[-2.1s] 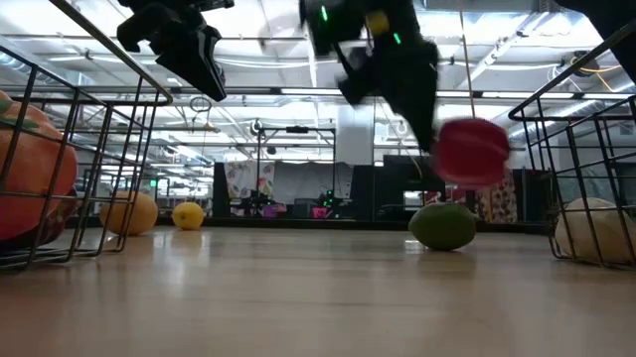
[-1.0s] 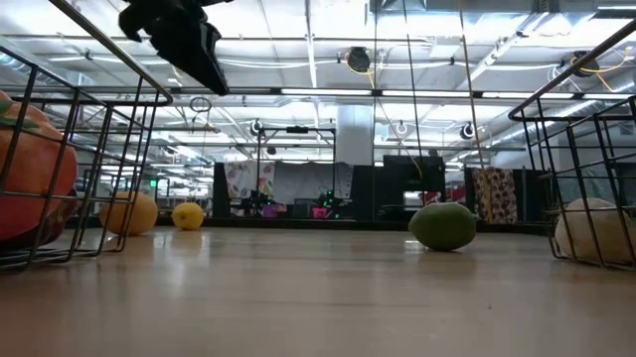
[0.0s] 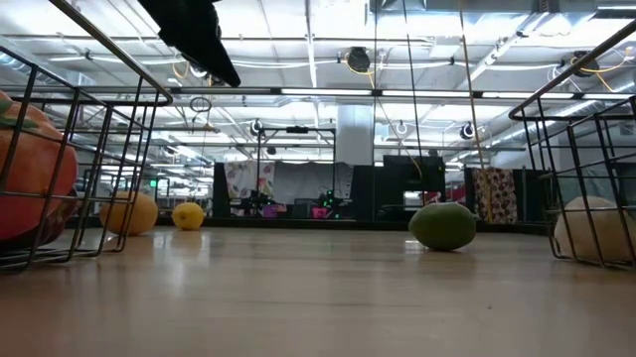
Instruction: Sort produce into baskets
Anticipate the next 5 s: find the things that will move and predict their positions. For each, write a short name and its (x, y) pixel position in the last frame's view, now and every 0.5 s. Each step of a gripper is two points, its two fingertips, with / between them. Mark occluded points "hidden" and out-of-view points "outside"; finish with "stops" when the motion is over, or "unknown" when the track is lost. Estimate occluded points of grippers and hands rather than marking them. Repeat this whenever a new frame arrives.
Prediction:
green lime: (442, 226) (442, 226) (442, 226) (442, 226) (444, 218) (446, 211) (448, 203) (337, 98) (38, 20) hidden hidden
robot's left gripper: (238, 85)/(237, 83) (282, 73)/(283, 70) (367, 140)/(376, 135) (416, 176)/(430, 181) (439, 191)/(452, 199) (439, 208)/(450, 220) (441, 206)/(448, 215) (337, 114)/(332, 105) (47, 41)/outside outside outside
robot's right gripper: outside outside outside outside outside outside outside outside outside outside (290, 55)/(295, 53)

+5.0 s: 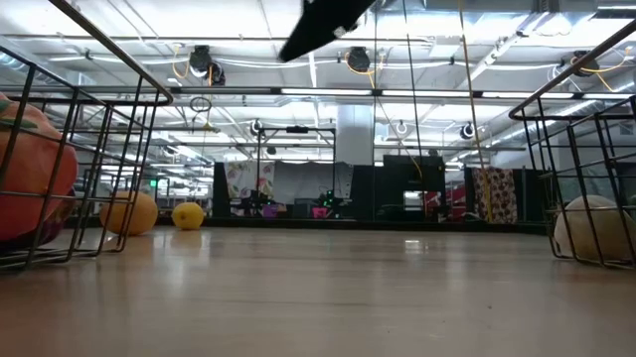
yellow lemon: (188, 215) (188, 215) (188, 215) (188, 215) (188, 215) (188, 215) (188, 215) (189, 215) (194, 215) (157, 144) (110, 55)
robot's left gripper: outside (136, 20)/(129, 28) (163, 60)/(168, 68) (204, 106)/(227, 111) (187, 146)/(215, 165) (171, 179)/(204, 198) (165, 204)/(200, 220) (174, 209)/(207, 222) (182, 210)/(202, 218) (174, 191)/(189, 201) (133, 115)/(140, 97)
robot's right gripper: (290, 55)/(295, 53) (256, 90)/(261, 93) (305, 61)/(304, 69) (364, 86)/(359, 94) (390, 83)/(382, 91) (399, 72)/(387, 81) (389, 67)/(378, 77) (384, 65)/(373, 74) (384, 65)/(373, 74) (387, 66)/(376, 76) (382, 63)/(373, 73)

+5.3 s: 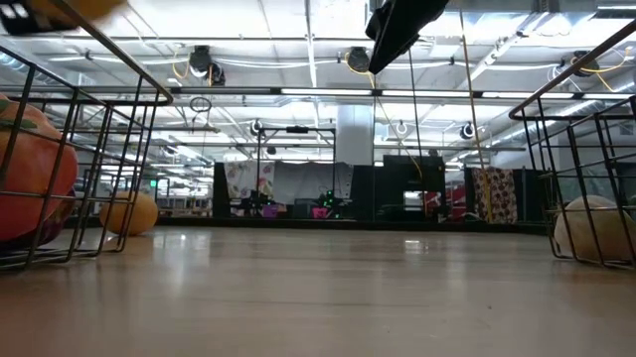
orange: (129, 213) (129, 213) (129, 213) (129, 213) (129, 213) (128, 213) (126, 213) (138, 161) (158, 74) hidden hidden
robot's left gripper: (63, 13)/outside outside (123, 16)/outside (146, 96)/(176, 93) (109, 166)/(154, 172) (112, 191)/(157, 201) (109, 209)/(146, 224) (130, 204)/(152, 216) (160, 91)/(175, 87) outside outside
robot's right gripper: (379, 61)/(371, 72) (364, 64)/(361, 75) (351, 48)/(348, 60) (354, 64)/(354, 71) (370, 79)/(370, 82) (366, 77)/(366, 81) (367, 78)/(366, 81) (367, 78)/(366, 81) (374, 82)/(373, 85) (387, 84)/(386, 87) (386, 73)/(385, 78)

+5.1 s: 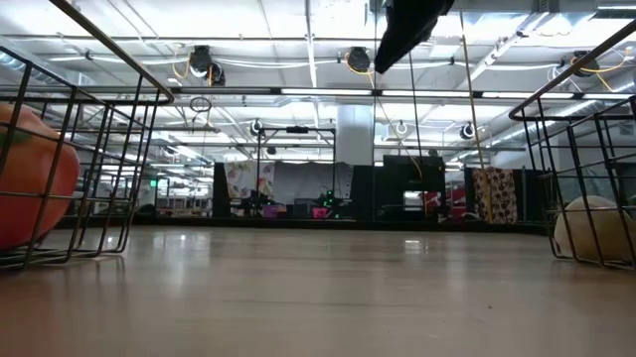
wire basket: (586, 159) (586, 159) (586, 159) (586, 159) (586, 159) (589, 158) (593, 156) (594, 156) stops
beige potato: (597, 230) (597, 230) (597, 230) (597, 230) (597, 230) (604, 230) (613, 231) (615, 231) (619, 231) stops
robot's right gripper: (379, 68)/(379, 74) outside/(324, 7) outside outside (446, 84)/(446, 84) (501, 130)/(501, 130) (538, 118)/(538, 119) (540, 114)/(540, 114) outside (630, 116)/(630, 116) (416, 55)/(416, 55)

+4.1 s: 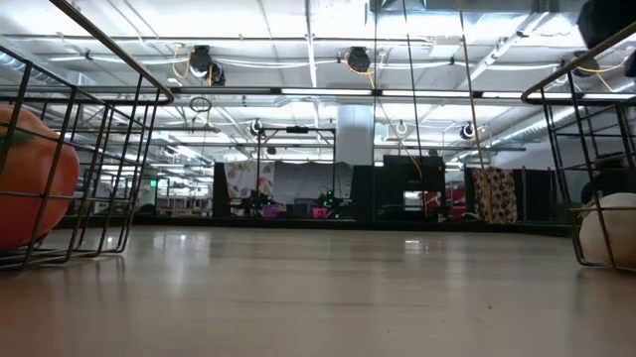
robot's left gripper: outside outside outside (230, 57)/(229, 56) (201, 83)/(201, 83) (200, 91)/(200, 91) (199, 84)/(199, 84) (199, 76)/(199, 76) stops
robot's right gripper: outside (576, 110)/(576, 110) (390, 42)/(390, 42) (359, 82)/(359, 83) (335, 106)/(335, 106) (347, 145)/(347, 145) (428, 131)/(428, 131) (448, 116)/(448, 116) (463, 115)/(463, 115) (480, 128)/(480, 128) (490, 119)/(490, 119)

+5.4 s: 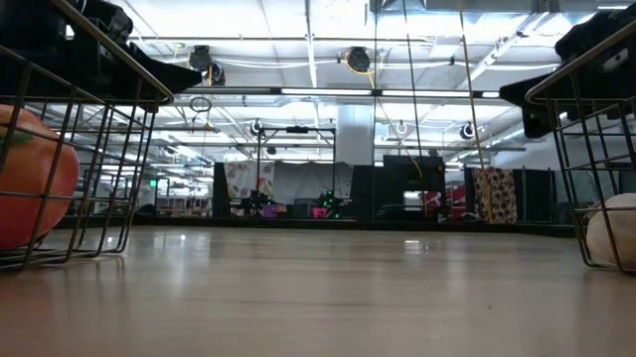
robot's left gripper: (200, 77)/(200, 76) (200, 74)/(200, 74) (200, 81)/(200, 80) (195, 97)/(195, 97) (178, 103)/(178, 103) (165, 88)/(165, 88) stops

